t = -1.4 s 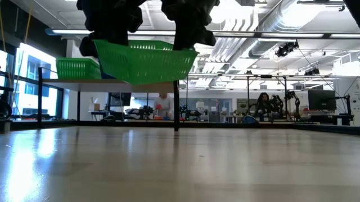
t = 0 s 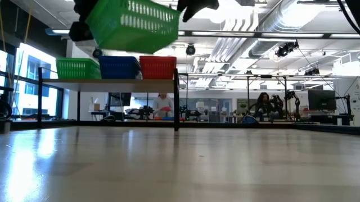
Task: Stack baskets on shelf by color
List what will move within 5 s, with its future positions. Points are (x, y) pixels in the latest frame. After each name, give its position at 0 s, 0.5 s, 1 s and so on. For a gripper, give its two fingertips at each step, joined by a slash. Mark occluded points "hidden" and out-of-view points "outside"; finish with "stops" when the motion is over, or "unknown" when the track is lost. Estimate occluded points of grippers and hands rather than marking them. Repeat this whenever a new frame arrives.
green plastic basket: (134, 24) (114, 10) (101, 12) (90, 18) (84, 27) (83, 38) (82, 50) (80, 54) (79, 60) (78, 65) (78, 65)
robot's left gripper: (117, 49)/(117, 49) (105, 28)/(105, 28) (96, 27)/(96, 27) (75, 24)/(75, 24) (72, 36)/(72, 36) (69, 42)/(69, 42) (68, 57)/(68, 57) (66, 59)/(66, 59) (67, 59)/(70, 59) (69, 52)/(74, 52) (74, 38)/(78, 37)
robot's right gripper: (181, 16)/(185, 22) (190, 22)/(195, 25) (197, 28)/(203, 30) (199, 35)/(203, 37) (200, 36)/(202, 39) (202, 37)/(203, 40) (203, 38)/(204, 41) (203, 38)/(204, 41) (203, 38)/(204, 41) (203, 38)/(204, 41) (196, 34)/(198, 39)

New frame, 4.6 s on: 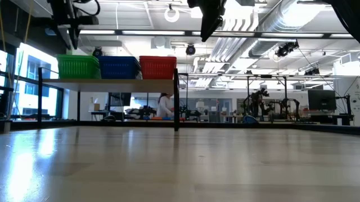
robot's left gripper: (71, 50)/(75, 50) (75, 35)/(79, 34) (82, 26)/(84, 23) (86, 28)/(86, 24) (92, 43)/(91, 39) (91, 48)/(89, 45) (98, 52)/(97, 49) (99, 56)/(98, 53) stops
robot's right gripper: (203, 38)/(204, 41) (190, 31)/(192, 36) (178, 30)/(181, 36) (173, 33)/(177, 41) (194, 11)/(197, 20) outside (235, 8)/(236, 16) (266, 24)/(266, 33) (276, 42)/(274, 50) (274, 56)/(272, 64) (274, 56)/(272, 65)

